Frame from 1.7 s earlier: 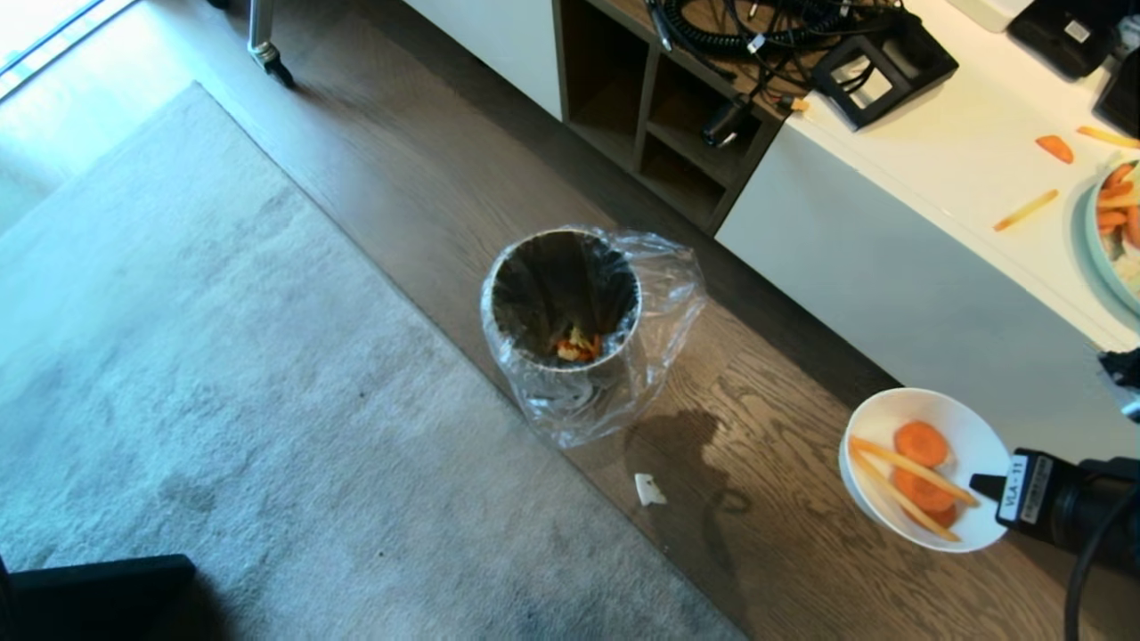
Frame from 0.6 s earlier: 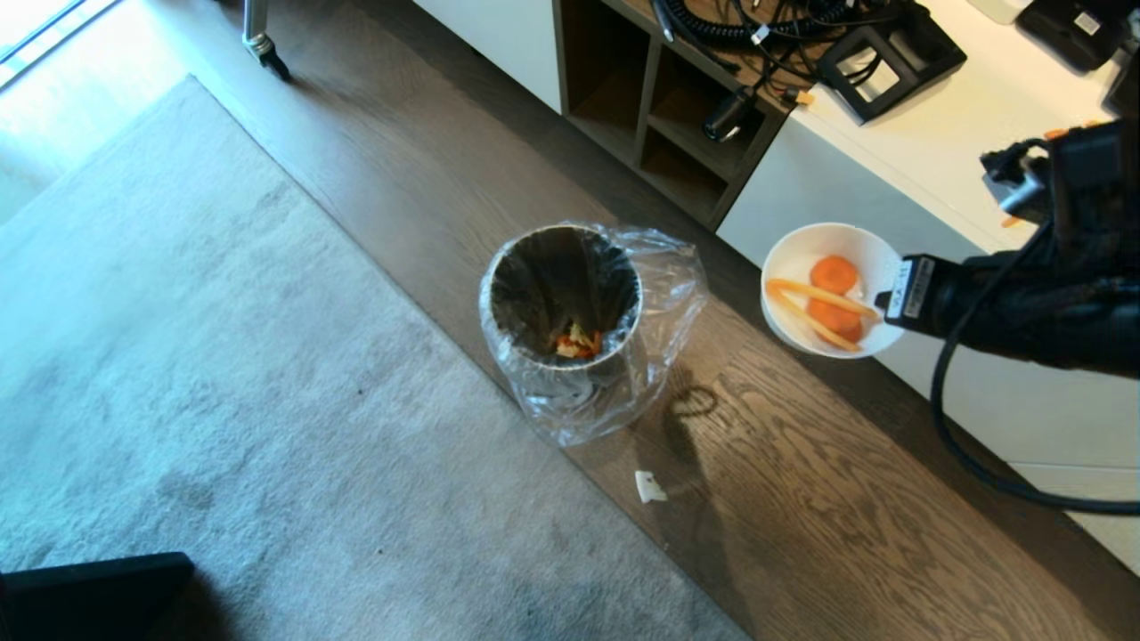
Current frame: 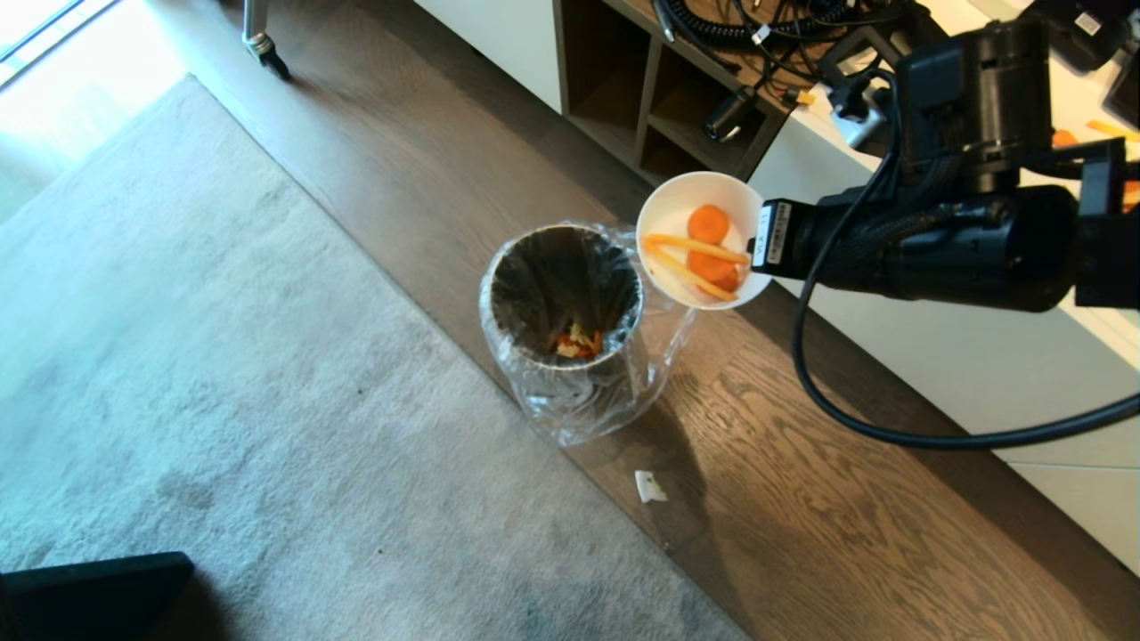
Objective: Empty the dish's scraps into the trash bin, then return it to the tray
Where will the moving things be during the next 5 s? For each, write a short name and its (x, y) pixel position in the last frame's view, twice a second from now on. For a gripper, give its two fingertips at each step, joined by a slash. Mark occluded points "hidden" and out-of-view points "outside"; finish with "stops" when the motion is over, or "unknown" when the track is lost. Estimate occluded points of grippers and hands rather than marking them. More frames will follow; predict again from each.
white bowl: (705, 240) (665, 253) (632, 266) (618, 276) (608, 271) (602, 244) (597, 217) (593, 184) (582, 208) (559, 223) (573, 223)
round carrot slice: (707, 224) (666, 228) (631, 234) (616, 241) (604, 238) (590, 220) (577, 203) (573, 178) (563, 204) (541, 222) (555, 223)
large carrot slice: (712, 269) (677, 271) (647, 274) (637, 274) (631, 271) hidden hidden hidden (591, 205) (575, 218) (588, 219)
french fry: (696, 247) (656, 255) (625, 263) (616, 268) (611, 267) hidden hidden hidden (577, 217) (562, 227) (577, 226)
french fry: (688, 274) (653, 282) (624, 290) (615, 291) (609, 290) hidden hidden hidden hidden (565, 233) (579, 232)
robot's right gripper: (750, 246)/(754, 247) (698, 251)/(703, 251) (673, 245)/(677, 244) (656, 239)/(660, 236) (649, 239)/(652, 237) (643, 192)/(646, 189) (629, 174)/(632, 171) (627, 140)/(631, 136) (620, 167)/(623, 163) (587, 181)/(590, 177) (598, 186)/(600, 183)

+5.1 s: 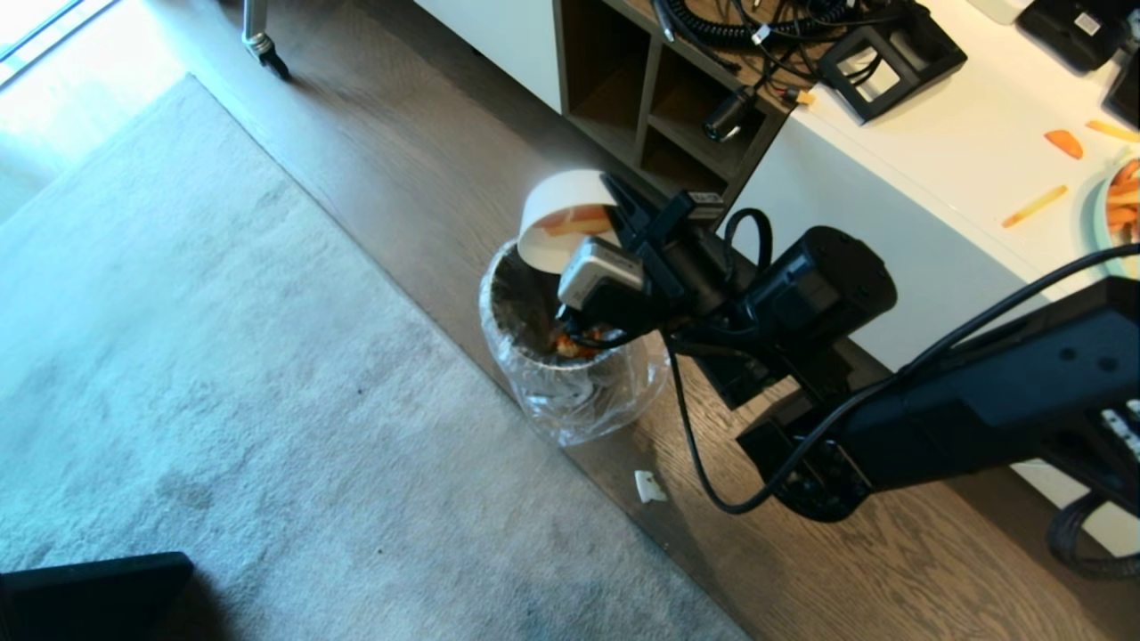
white bowl: (575, 223) (563, 212) (561, 191) (561, 170) (561, 162) (621, 140) (670, 126) (709, 131) (736, 151) (821, 199) (904, 250)
round carrot slice: (558, 223) (558, 239) (569, 297) (581, 353) stops
large carrot slice: (590, 219) hidden hidden (572, 354) stops
french fry: (579, 226) (567, 217) (567, 278) (570, 340) stops
french fry: (581, 231) (570, 223) (566, 284) (563, 347) stops
robot's right gripper: (599, 181)/(602, 178) (583, 166)/(586, 162) (585, 161)/(587, 157) (585, 121)/(588, 117) (589, 116)/(592, 111) (668, 98)/(672, 94) (720, 88)/(725, 85) (758, 95)/(763, 92) (787, 111)/(792, 108) (864, 151)/(869, 148) (970, 198)/(976, 195)

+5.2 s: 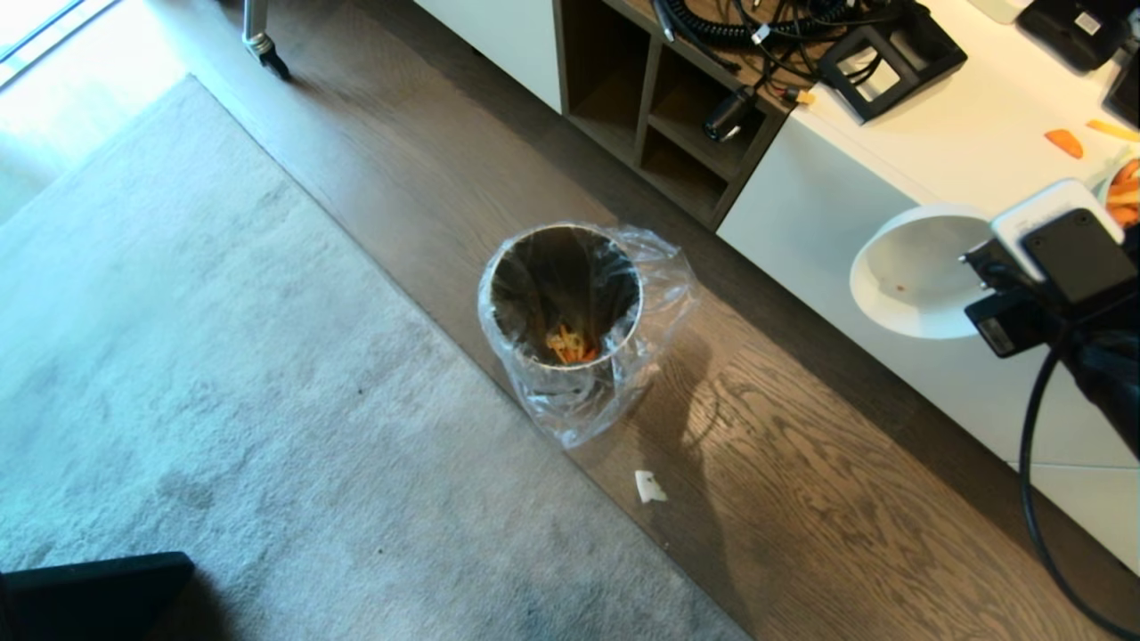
white bowl: (937, 272) (1056, 364) (1119, 500) (1116, 611) (1088, 634) (1097, 632) stops
robot's right gripper: (997, 229)/(1002, 226) (1134, 322)/outside outside outside outside outside stops

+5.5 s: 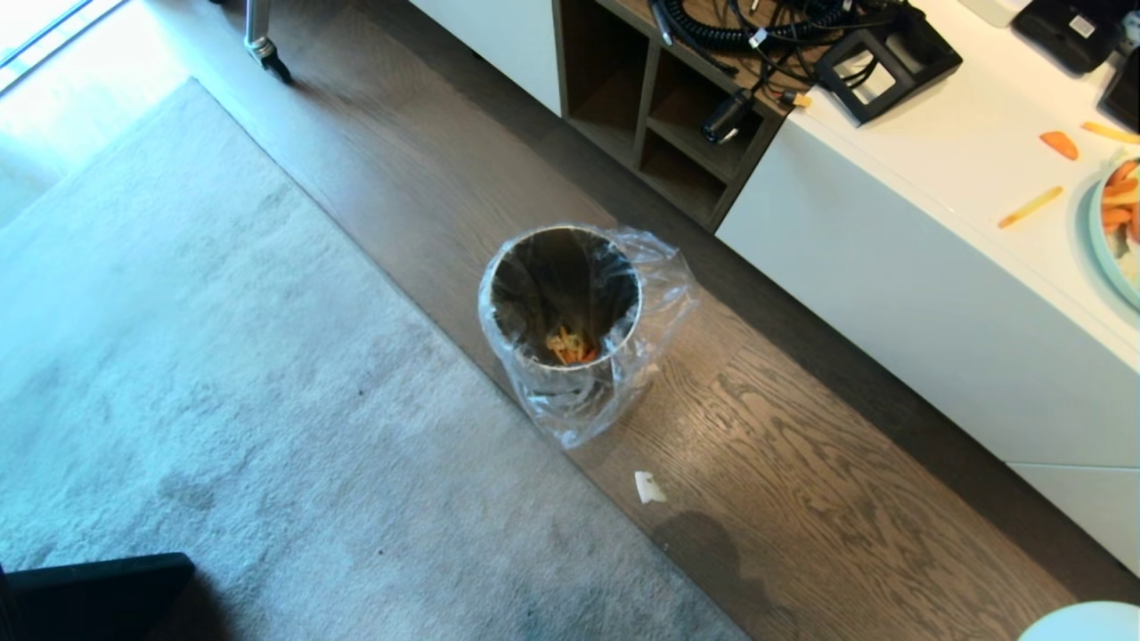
round carrot slice: (581, 353) (579, 360) (577, 367) (577, 385) hidden hidden hidden hidden hidden hidden hidden
large carrot slice: (572, 354) (570, 361) (568, 367) (568, 385) hidden hidden hidden hidden hidden hidden hidden
french fry: (570, 340) (569, 348) (568, 356) (570, 377) hidden hidden hidden hidden hidden hidden hidden
french fry: (563, 347) (562, 354) (561, 361) (563, 381) hidden hidden hidden hidden hidden hidden hidden

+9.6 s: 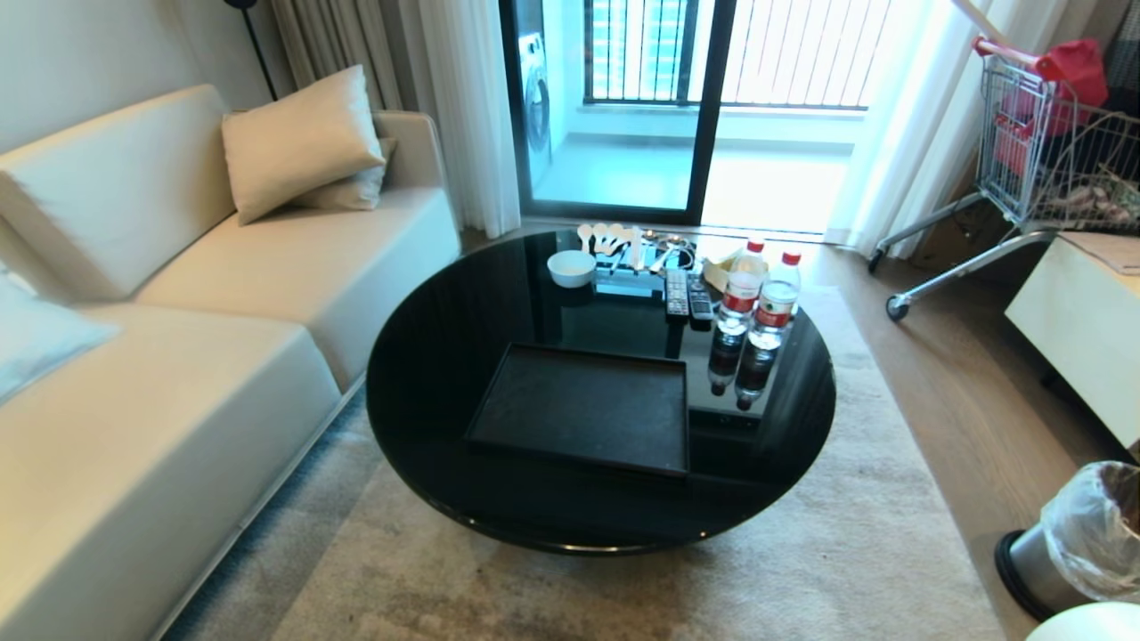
white bowl: (1101, 632) (1101, 632) (1101, 632) (1101, 632) (1101, 632) (1111, 625) (1106, 552) (1003, 491) (843, 457) (682, 422) (645, 447)
robot's right gripper: outside outside outside outside outside outside outside (1009, 399)/(1013, 398) (820, 368)/(824, 368) (713, 421)/(716, 421) (681, 452)/(684, 452)

